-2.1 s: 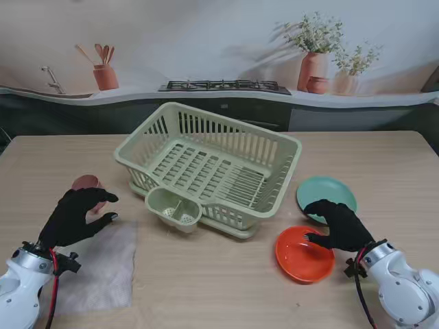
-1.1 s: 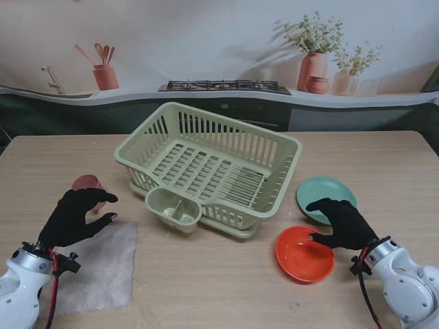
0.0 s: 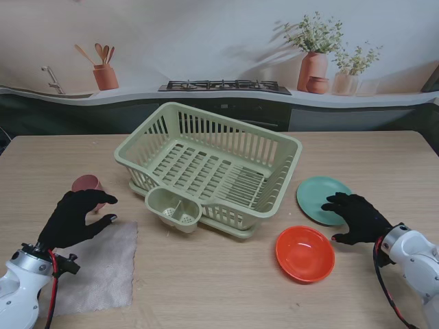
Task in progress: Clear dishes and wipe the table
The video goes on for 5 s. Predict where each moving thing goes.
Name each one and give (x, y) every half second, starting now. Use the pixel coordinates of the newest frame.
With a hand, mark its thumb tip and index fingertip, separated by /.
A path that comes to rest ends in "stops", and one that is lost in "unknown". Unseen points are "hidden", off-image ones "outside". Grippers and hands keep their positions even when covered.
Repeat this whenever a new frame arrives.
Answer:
teal plate: (327, 200) (327, 200) (326, 200) (326, 200) (325, 196) (327, 190) (330, 188) (335, 178) (336, 162) (328, 141) (302, 137)
right robot hand: (333, 238)/(322, 207) (327, 235)/(316, 204) (322, 230)/(312, 201) (321, 227)/(311, 200) (325, 219)/(311, 200) (331, 204)/(317, 193) (336, 193)/(325, 183) (344, 183)/(335, 173) (346, 169)/(336, 158) (342, 149)/(332, 138) (320, 143)/(309, 131)

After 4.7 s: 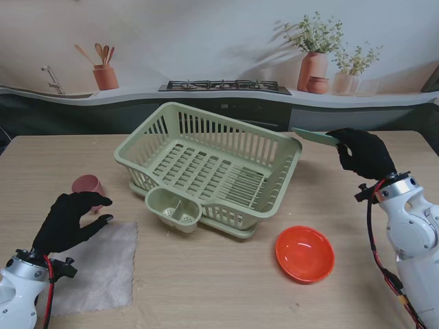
teal plate: (321, 138) (287, 136) (253, 145) (230, 156) (226, 169) (221, 182) (217, 193) (218, 195) (220, 196) stops
right robot hand: (337, 145)/(326, 134) (307, 141)/(296, 129) (274, 148)/(261, 136) (250, 156)/(239, 142) (240, 169)/(230, 154) (230, 181)/(221, 167) (222, 192)/(215, 178) (219, 197)/(214, 182) (220, 197)/(213, 181) (233, 191)/(224, 174) (261, 188)/(253, 169)

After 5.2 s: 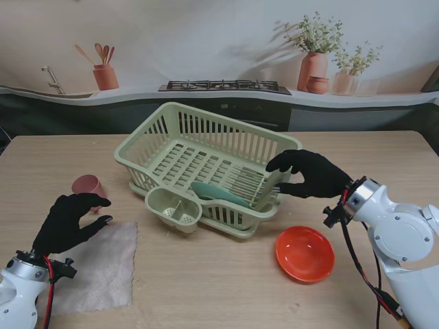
red bowl: (305, 254) (305, 254) (305, 254) (305, 254) (305, 254) (305, 254) (305, 254) (306, 254) (310, 251) (318, 243) (327, 236)
right robot hand: (274, 188)/(267, 169) (296, 199)/(290, 180) (300, 213)/(294, 192) (303, 225)/(298, 204) (303, 233)/(298, 211) (301, 238)/(296, 218) (303, 237)/(297, 222) (305, 236)/(298, 223) (310, 232)/(303, 220) (320, 223)/(313, 212) (329, 215)/(323, 204)

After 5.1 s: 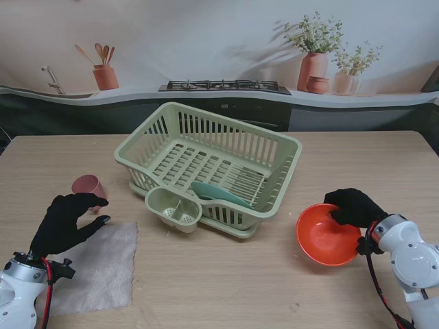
red bowl: (329, 234) (334, 225) (331, 213) (314, 195) (295, 177) (274, 169) (256, 164) (240, 160) (230, 158) (220, 161) (212, 164)
left robot hand: (109, 218)/(108, 203) (109, 218)/(108, 203) (110, 218)/(109, 203) (110, 218)/(109, 203) (109, 218)/(107, 203) (108, 209)/(109, 194) (121, 191)/(123, 178) (144, 166)/(146, 157) (168, 154)/(169, 146) (192, 155)/(188, 144) (198, 155)/(193, 142)
right robot hand: (331, 213)/(324, 203) (335, 202)/(329, 192) (331, 190)/(324, 179) (313, 172)/(307, 160) (293, 155)/(288, 143) (274, 148)/(270, 135) (258, 144)/(253, 131) (242, 140)/(237, 127) (232, 138)/(227, 125) (221, 140)/(216, 127) (213, 142)/(208, 128)

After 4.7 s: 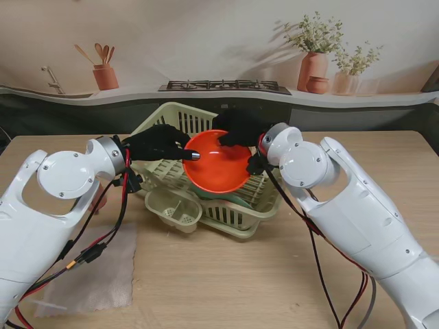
red bowl: (217, 161) (208, 165) (202, 168) (198, 166) (204, 163) (202, 149) (203, 139) (204, 134) (210, 136) (214, 143) (219, 149)
left robot hand: (199, 156)/(192, 144) (197, 154)/(195, 141) (198, 152)/(198, 138) (202, 147)/(204, 133) (206, 142)/(209, 129) (204, 129)/(208, 118) (204, 120)/(207, 106) (204, 115)/(208, 102) (211, 119)/(215, 105) (216, 127)/(220, 113) (221, 134)/(225, 121)
right robot hand: (217, 141)/(213, 127) (209, 142)/(205, 129) (205, 143)/(202, 129) (209, 145)/(206, 130) (217, 146)/(214, 130) (238, 148)/(231, 133) (270, 163)/(265, 156) (294, 190)/(289, 184) (308, 210)/(305, 205) (308, 213)/(305, 208) (308, 216)/(305, 212)

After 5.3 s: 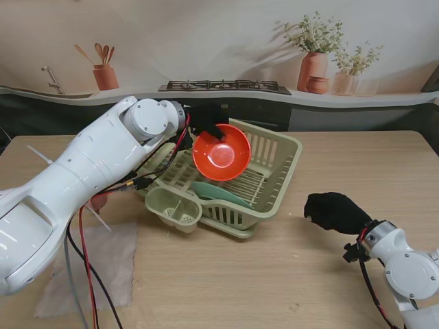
red bowl: (222, 152) (225, 158) (224, 163) (223, 166) (222, 169) (222, 173) (220, 174) (218, 174) (223, 173) stops
left robot hand: (224, 138)/(228, 125) (228, 145)/(233, 132) (226, 149)/(232, 136) (226, 153)/(232, 140) (226, 157)/(231, 144) (226, 160)/(231, 148) (228, 160)/(234, 150) (231, 159)/(237, 153) (235, 154)/(240, 150) (235, 147)/(240, 143) (233, 142)/(238, 136)

